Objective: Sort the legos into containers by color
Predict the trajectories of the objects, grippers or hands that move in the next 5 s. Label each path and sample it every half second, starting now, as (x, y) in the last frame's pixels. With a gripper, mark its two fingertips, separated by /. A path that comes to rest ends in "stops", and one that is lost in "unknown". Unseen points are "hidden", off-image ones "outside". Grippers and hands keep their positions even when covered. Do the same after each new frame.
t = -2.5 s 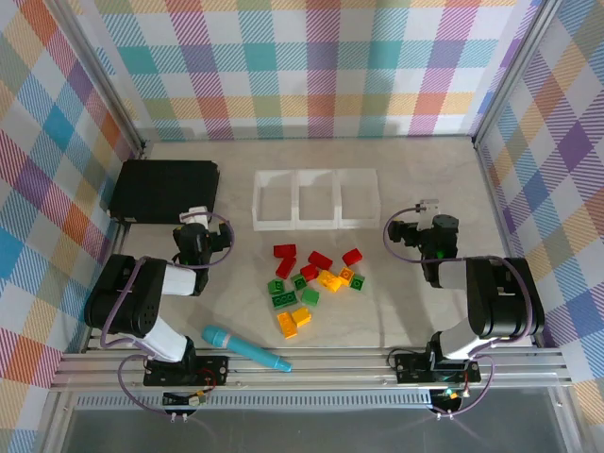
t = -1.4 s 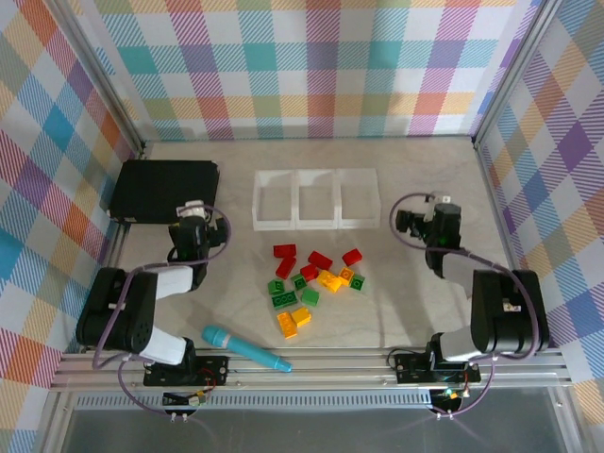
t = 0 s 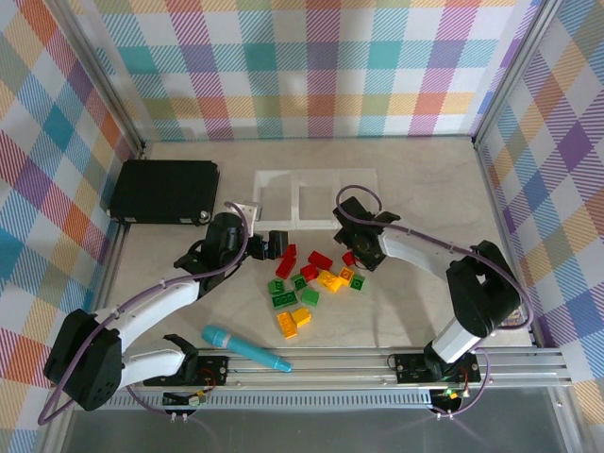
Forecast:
small red brick: (352, 257) hidden hidden hidden hidden hidden (355, 197) (351, 208) stops
robot's left gripper: (255, 227)/(284, 233) (255, 227)/(284, 234) (252, 223)/(281, 230) (252, 223)/(281, 230) (251, 228)/(281, 234) (243, 230)/(275, 230) (238, 231)/(269, 231) (231, 233)/(262, 233) (243, 236)/(273, 237) stops
robot's right gripper: (346, 240)/(368, 258) (343, 245)/(360, 260) (346, 248)/(359, 259) (344, 251)/(361, 262) (348, 248)/(358, 253) (344, 209)/(354, 212) (355, 188)/(366, 189) (346, 193)/(358, 192) (346, 195)/(367, 196) (340, 248)/(360, 244) (342, 283)/(353, 260)

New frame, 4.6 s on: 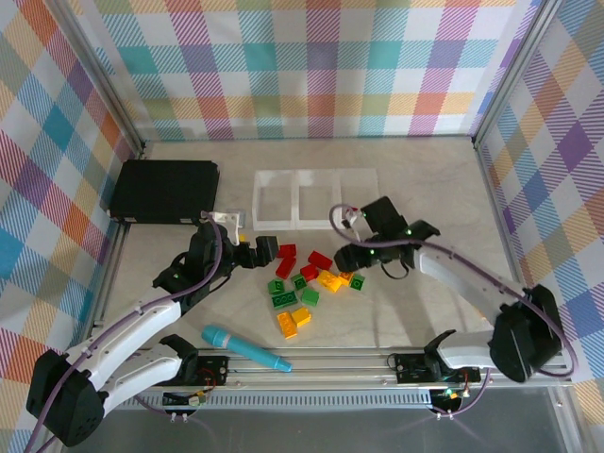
small yellow brick: (345, 277) hidden hidden hidden hidden hidden hidden hidden hidden (310, 199) (312, 201)
robot's left gripper: (246, 237)/(275, 239) (245, 240)/(274, 242) (242, 241)/(271, 242) (240, 239)/(269, 240) (238, 238)/(268, 240) (237, 239)/(267, 241) (237, 240)/(267, 241) (237, 242)/(267, 243) (234, 242)/(264, 243) (235, 243)/(265, 244) (239, 243)/(268, 244)
robot's right gripper: (340, 261)/(358, 252) (341, 286)/(352, 263) (339, 285)/(348, 262) (343, 285)/(352, 263) (343, 279)/(352, 261) (350, 270)/(355, 261) (340, 235)/(347, 227) (311, 200)/(316, 192) (309, 205)/(315, 195) (314, 211)/(321, 198) (324, 234)/(335, 217)

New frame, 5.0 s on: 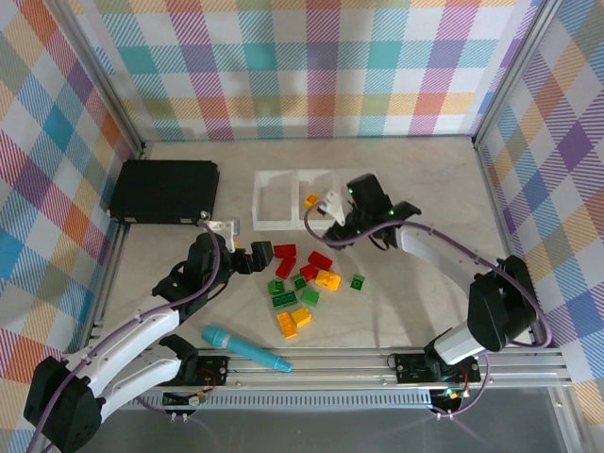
long yellow brick: (327, 279) (327, 279) (327, 279) (327, 279) (327, 279) (327, 273) (320, 234) (310, 195) (310, 187) hidden (318, 192)
robot's right gripper: (325, 236)/(335, 218) (334, 279)/(340, 259) (331, 289)/(334, 269) (330, 288)/(334, 270) (331, 286)/(334, 272) (333, 284)/(335, 274) (327, 246)/(331, 237) (312, 197)/(316, 189) (312, 190)/(316, 182) (314, 194)/(321, 181) (317, 198)/(327, 184)

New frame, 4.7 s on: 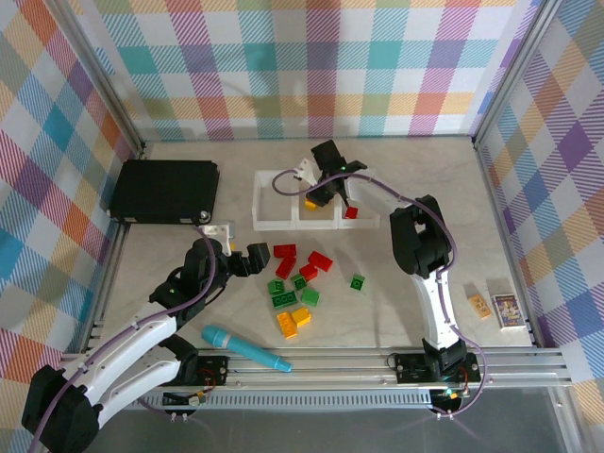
robot's left gripper: (235, 245)/(265, 245) (238, 247)/(267, 247) (244, 249)/(273, 249) (260, 245)/(288, 247) (317, 256)/(345, 269) (337, 274)/(365, 287) (344, 272)/(371, 285) (346, 276)/(367, 287) (347, 276)/(364, 284) (348, 276)/(357, 280) (303, 210)/(314, 212)
robot's right gripper: (314, 196)/(322, 182) (319, 189)/(332, 174) (343, 199)/(369, 194) (378, 239)/(403, 252) (411, 227)/(438, 247) (416, 231)/(445, 250) (419, 237)/(448, 256) (419, 242)/(449, 259) stops

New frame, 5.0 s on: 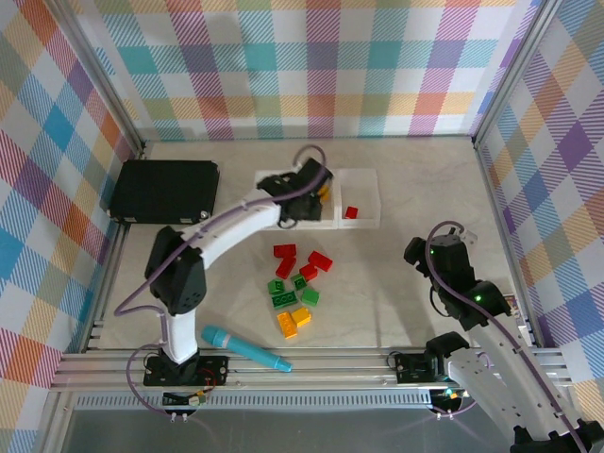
long red brick: (320, 260) (320, 260) (320, 260) (320, 260) (320, 260) (320, 260) (320, 260) (320, 261) (319, 261) (325, 248) (341, 214)
robot's left gripper: (302, 208)/(312, 210) (272, 185)/(283, 186) (261, 187)/(274, 187) (264, 189)/(284, 187) (242, 197)/(274, 193) (221, 211)/(252, 205) (222, 206)/(252, 200) (222, 206)/(252, 201) (222, 207)/(252, 202) (225, 209)/(255, 204) (228, 210)/(257, 205)
robot's right gripper: (418, 245)/(447, 262) (416, 243)/(445, 260) (415, 244)/(446, 261) (374, 242)/(404, 252) (324, 247)/(350, 244) (326, 275)/(343, 254) (324, 277)/(338, 256) (323, 272)/(334, 255) (324, 272)/(334, 257) (328, 266)/(335, 257) (344, 227)/(353, 221)

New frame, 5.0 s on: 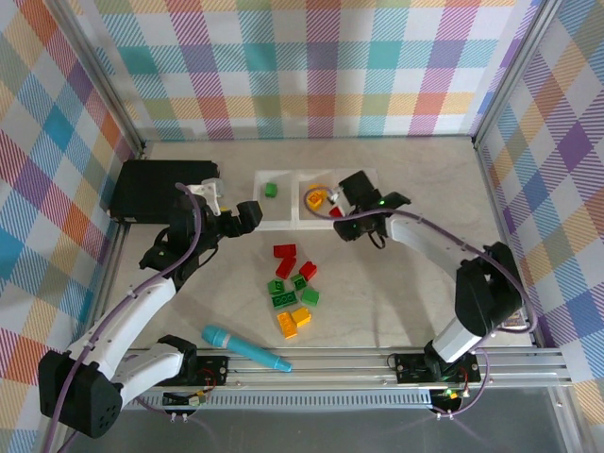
long red brick: (341, 214) (351, 191) hidden (362, 194) stops
small red brick: (308, 271) (308, 271) (308, 271) (308, 271) (308, 271) (308, 271) (308, 271) (308, 271) (308, 271) (316, 259) (322, 250)
robot's left gripper: (228, 210)/(257, 205) (233, 213)/(261, 208) (243, 223)/(269, 219) (251, 226)/(278, 224) (256, 245)/(285, 246) (288, 248)/(315, 259) (301, 256)/(322, 269) (299, 259)/(316, 271) (305, 263)/(315, 271) (307, 259)/(315, 265) (329, 230)/(338, 235)
robot's right gripper: (343, 228)/(352, 222) (359, 199)/(369, 196) (353, 193)/(363, 190) (350, 197)/(368, 193) (351, 184)/(371, 181) (358, 214)/(379, 212) (368, 217)/(394, 215) (371, 216)/(397, 215) (373, 216)/(398, 217) (374, 217)/(400, 217) (378, 219)/(405, 219)

